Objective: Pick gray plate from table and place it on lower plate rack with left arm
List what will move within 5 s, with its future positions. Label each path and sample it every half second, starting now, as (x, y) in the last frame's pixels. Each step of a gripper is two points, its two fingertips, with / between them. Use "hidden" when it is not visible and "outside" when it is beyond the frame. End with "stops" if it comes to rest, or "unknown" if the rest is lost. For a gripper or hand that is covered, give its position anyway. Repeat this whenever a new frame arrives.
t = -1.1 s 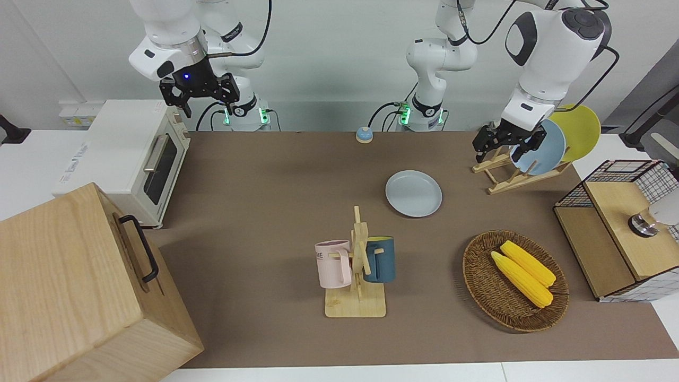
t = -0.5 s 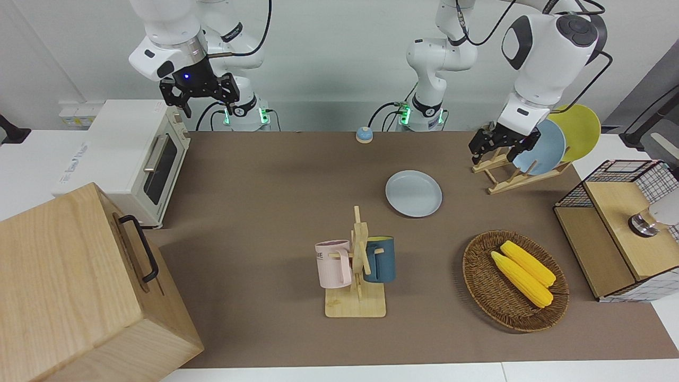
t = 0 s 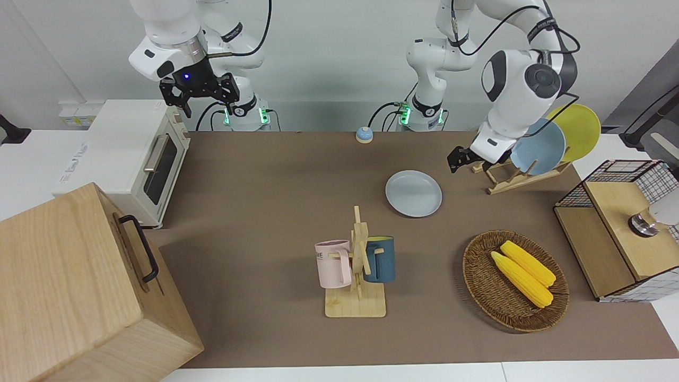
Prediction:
gray plate: (414, 193) (414, 193) (414, 193) (414, 193) (415, 195) (424, 197) (458, 188) (490, 174) hidden hidden hidden
robot's left gripper: (454, 170)/(483, 168) (437, 180)/(463, 178) (429, 188)/(454, 186) (428, 194)/(452, 192) (438, 193)/(439, 193) (447, 193)/(448, 193) (484, 174)/(484, 174) (523, 151)/(524, 150) (539, 129)/(540, 129) (531, 138)/(531, 137) (518, 146)/(523, 143)

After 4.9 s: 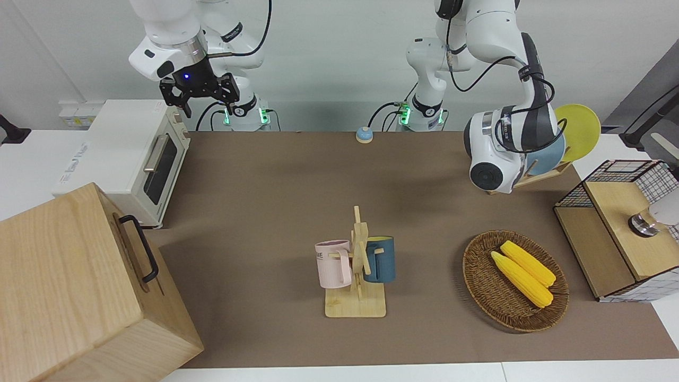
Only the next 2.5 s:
robot's left gripper: (522, 144)/(524, 143) (495, 158)/(521, 143) (467, 177)/(495, 161) (456, 176)/(485, 161) (470, 163)/(501, 155) (485, 143)/(520, 142)

